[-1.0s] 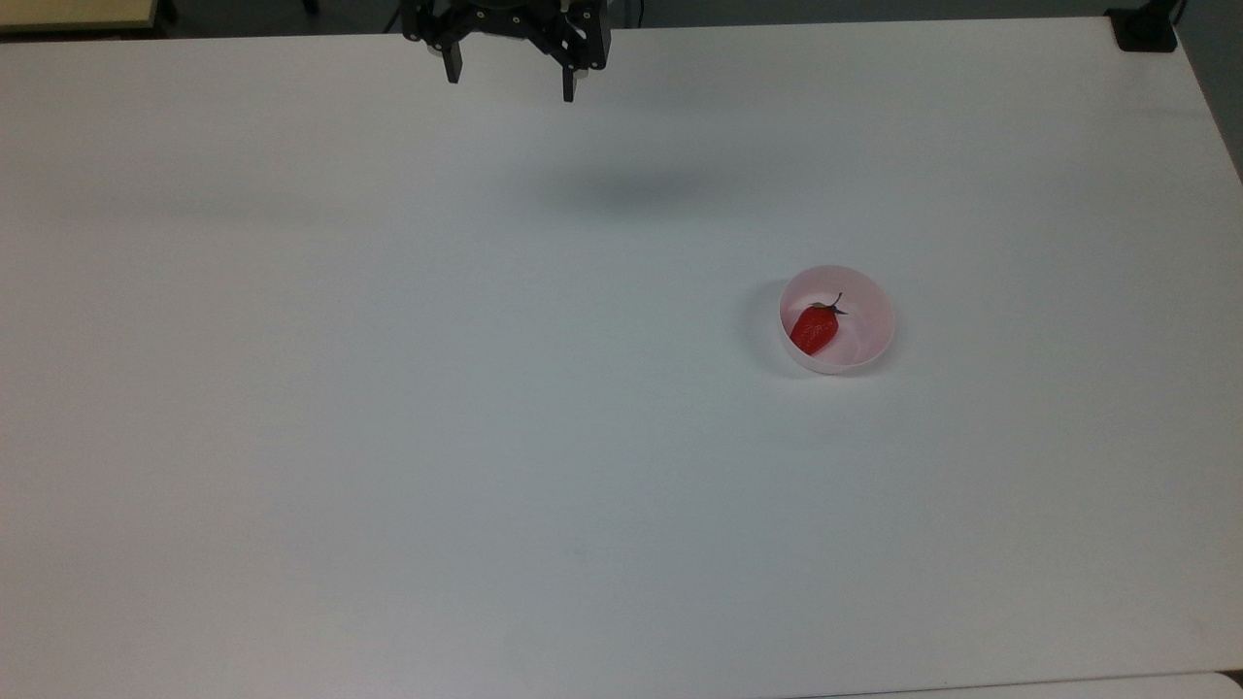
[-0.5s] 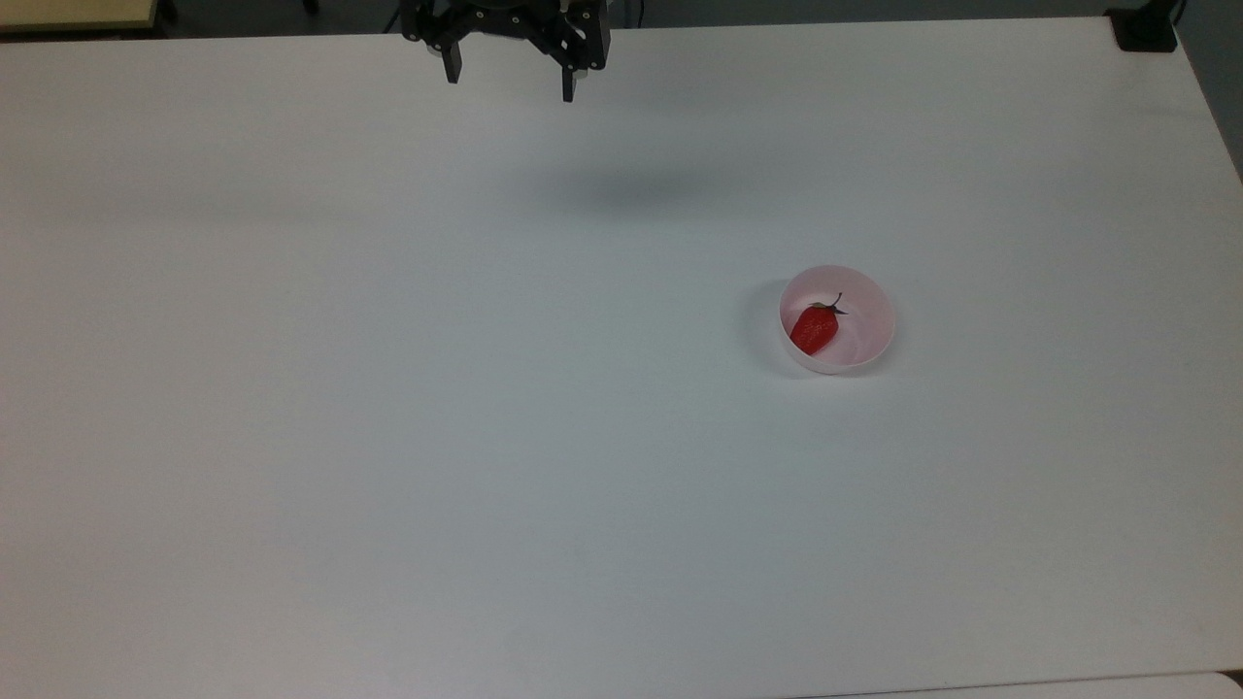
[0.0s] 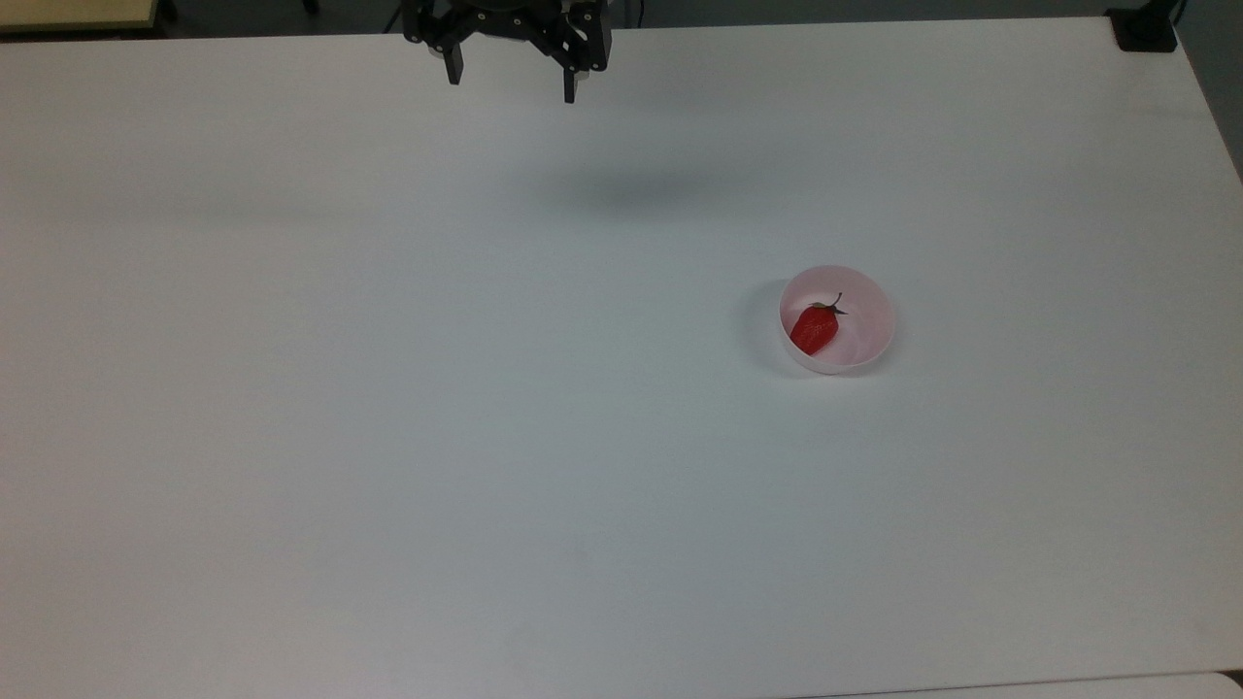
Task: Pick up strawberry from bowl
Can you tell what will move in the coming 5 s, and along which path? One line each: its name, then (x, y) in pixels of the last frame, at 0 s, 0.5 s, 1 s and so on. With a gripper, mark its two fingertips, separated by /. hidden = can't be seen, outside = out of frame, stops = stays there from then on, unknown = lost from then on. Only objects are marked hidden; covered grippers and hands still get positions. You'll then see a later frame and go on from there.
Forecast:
red strawberry: (816, 326) (816, 326) (816, 326) (816, 326) (816, 326) (816, 326) (816, 326) (822, 332) (832, 320) (734, 326) (578, 354)
gripper: (463, 76)/(567, 93) (584, 124)/(686, 134) (729, 230)/(825, 234) (784, 280)/(868, 293) (788, 304)/(860, 320) (802, 310)/(869, 325) (803, 314)/(861, 327) (804, 323)/(844, 332) (815, 314)/(856, 323) (723, 315)/(765, 314) (546, 350)/(587, 344)

